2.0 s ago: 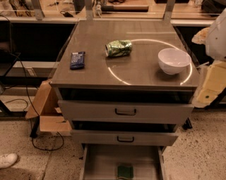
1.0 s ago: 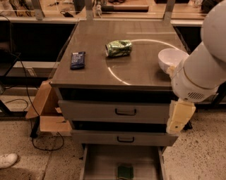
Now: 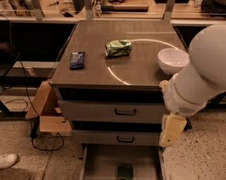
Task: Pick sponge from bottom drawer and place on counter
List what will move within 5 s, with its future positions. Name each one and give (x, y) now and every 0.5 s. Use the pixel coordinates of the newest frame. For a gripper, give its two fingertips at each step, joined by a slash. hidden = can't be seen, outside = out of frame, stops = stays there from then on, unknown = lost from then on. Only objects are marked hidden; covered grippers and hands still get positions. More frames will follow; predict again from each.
robot gripper: (160, 85)/(163, 146) (149, 101)/(149, 160) (145, 105)/(145, 165) (142, 114)/(142, 173) (145, 117)/(146, 172) (151, 117)/(152, 168) (146, 126)/(148, 174) (141, 136)/(145, 179) (142, 137)/(145, 179) (134, 142)/(136, 179) (130, 144)/(132, 179)

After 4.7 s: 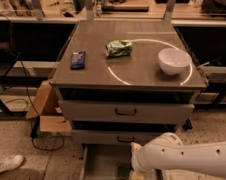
robot gripper: (131, 143)/(133, 179) (130, 144)/(131, 179) (128, 146)/(129, 179) (129, 146)/(130, 179) (130, 146)/(130, 179) (128, 149)/(128, 179) (126, 152)/(126, 179) (127, 151)/(126, 179) (129, 149)/(125, 179) (130, 148)/(127, 179) (132, 151)/(129, 179)

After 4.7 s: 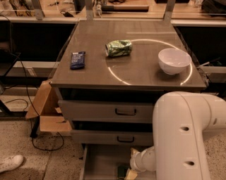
robot gripper: (131, 149)/(127, 179) (133, 152)/(130, 179) (131, 155)/(129, 179) (128, 158)/(127, 179) (125, 162)/(125, 179) (124, 156)/(124, 179) (125, 155)/(124, 179) (126, 154)/(125, 179) (128, 155)/(126, 179) (129, 156)/(127, 179) (129, 158)/(126, 179)

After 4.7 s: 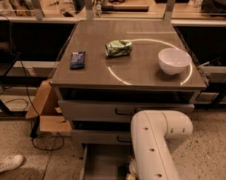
green and yellow sponge: (125, 173) (125, 172) (125, 172) (125, 171) (125, 171) (125, 171) (126, 168) (128, 167) (134, 168) (139, 167) (139, 165)
robot gripper: (130, 156)/(128, 179) (128, 159)/(126, 179) (127, 162)/(124, 178) (126, 163)/(122, 177) (126, 163)/(122, 177) (125, 163)/(122, 177) (127, 160)/(123, 174) (129, 159)/(126, 173) (136, 160)/(132, 175) (141, 159)/(137, 175) (141, 158)/(137, 173)

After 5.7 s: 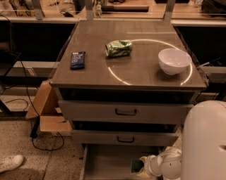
green and yellow sponge: (138, 167) (137, 169) (138, 167) (140, 164) (143, 159) (151, 154) (150, 155) (146, 154) (144, 153) (142, 151) (141, 150)
robot gripper: (140, 159)/(137, 174) (139, 160)/(136, 177) (140, 159)/(137, 175) (142, 155)/(139, 172) (145, 150)/(142, 168) (153, 146)/(149, 162) (152, 147)/(148, 163) (148, 145)/(144, 163) (145, 144)/(142, 162) (142, 142)/(140, 160) (141, 141)/(139, 158)

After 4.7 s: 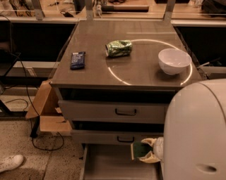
green and yellow sponge: (142, 150) (141, 150) (142, 148) (143, 144) (141, 140) (138, 136) (136, 127) (136, 123) (141, 129) (146, 131) (149, 124)
robot gripper: (142, 141)/(139, 159) (141, 140)/(138, 158) (141, 138)/(139, 156) (142, 134)/(141, 153) (139, 129)/(139, 149) (135, 124)/(136, 145) (133, 116)/(134, 137) (134, 112)/(135, 132) (139, 118)/(140, 139) (143, 119)/(144, 142) (147, 113)/(147, 135)

